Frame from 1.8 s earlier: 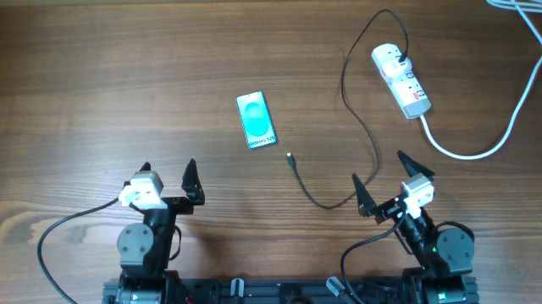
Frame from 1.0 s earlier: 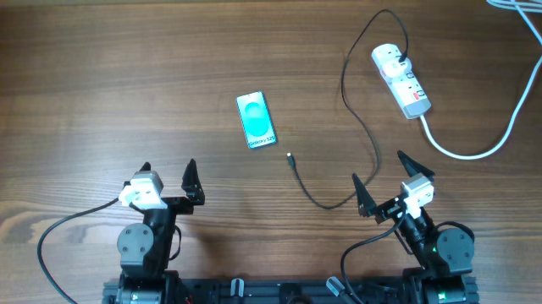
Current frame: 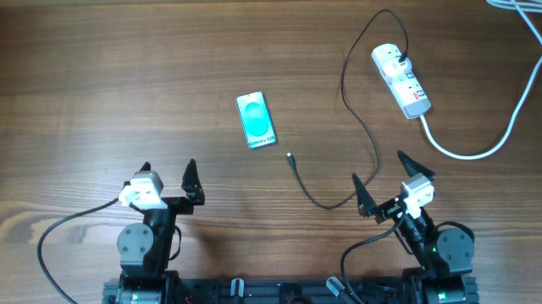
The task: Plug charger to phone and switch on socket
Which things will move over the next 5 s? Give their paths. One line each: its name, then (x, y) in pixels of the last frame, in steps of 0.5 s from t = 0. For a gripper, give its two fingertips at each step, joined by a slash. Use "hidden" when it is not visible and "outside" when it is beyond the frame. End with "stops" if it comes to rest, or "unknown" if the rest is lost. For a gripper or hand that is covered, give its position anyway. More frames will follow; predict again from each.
robot's left gripper: (150, 164)/(192, 161) (150, 164)/(192, 161) (156, 153)/(199, 158) (150, 136)/(194, 131) (212, 106)/(254, 100) (251, 113)/(251, 113) (248, 111)/(249, 111) (249, 116)/(251, 115) (233, 123)/(266, 113) (232, 128)/(267, 117) (237, 122)/(273, 113)

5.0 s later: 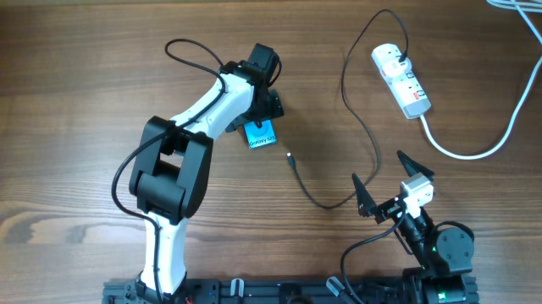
robot's left gripper: (236, 123)/(272, 114) (242, 126)/(272, 118) (240, 123)/(272, 115) (236, 137)/(270, 130) (233, 128)/(269, 121) (234, 128)/(267, 122) (235, 128)/(266, 123) (234, 128)/(267, 122) (233, 129)/(267, 123) stops

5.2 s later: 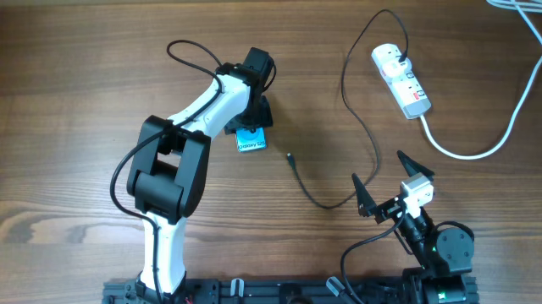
Galaxy phone with turquoise screen: (248, 124) (250, 119) (250, 117) (254, 117) (257, 117) (262, 119) (270, 120) (274, 119) (271, 101) (269, 97) (266, 93)
robot's left gripper: (237, 128)/(262, 124) (240, 123)/(264, 116) (242, 123)/(265, 115) (243, 123)/(266, 116) (249, 123)/(271, 116) (257, 126)/(280, 120) (264, 127)/(287, 123) (261, 127)/(292, 121) (258, 100)/(272, 88) (273, 88)/(273, 79) (273, 88)/(274, 83)
robot's right gripper: (355, 174)/(397, 152) (355, 174)/(397, 152) (353, 176)/(392, 154) (356, 124)/(396, 108) (300, 130)/(320, 129) (270, 142)/(284, 143) (279, 136)/(279, 136) (280, 134)/(281, 135) (282, 119)/(282, 119) (280, 114)/(280, 115) (271, 106)/(272, 106)

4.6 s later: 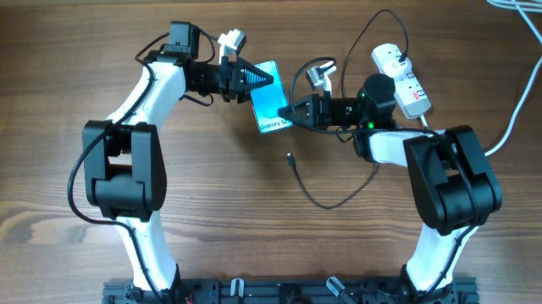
Galaxy phone with turquoise screen: (269, 97) (265, 92) (262, 87) (263, 80) (266, 80) (267, 86) (267, 88) (265, 95) (259, 116) (260, 127) (259, 136)
robot's left gripper: (273, 87)/(273, 81) (274, 88)/(275, 83) (270, 89)/(272, 85) (266, 78)/(268, 72) (270, 77)/(272, 72) (278, 86)/(280, 81) (278, 83)/(278, 82) (276, 95)/(276, 94) (267, 120)/(267, 119) (269, 129)/(269, 129) (268, 140)/(269, 139)
robot's right gripper: (279, 114)/(279, 114) (272, 104)/(272, 105) (271, 103)/(271, 103) (272, 98)/(272, 98) (272, 100)/(272, 101) (273, 106)/(273, 107) (273, 105)/(273, 105) (283, 99)/(285, 108) (287, 107)/(290, 114) (303, 112)/(317, 118) (373, 132)/(408, 147)

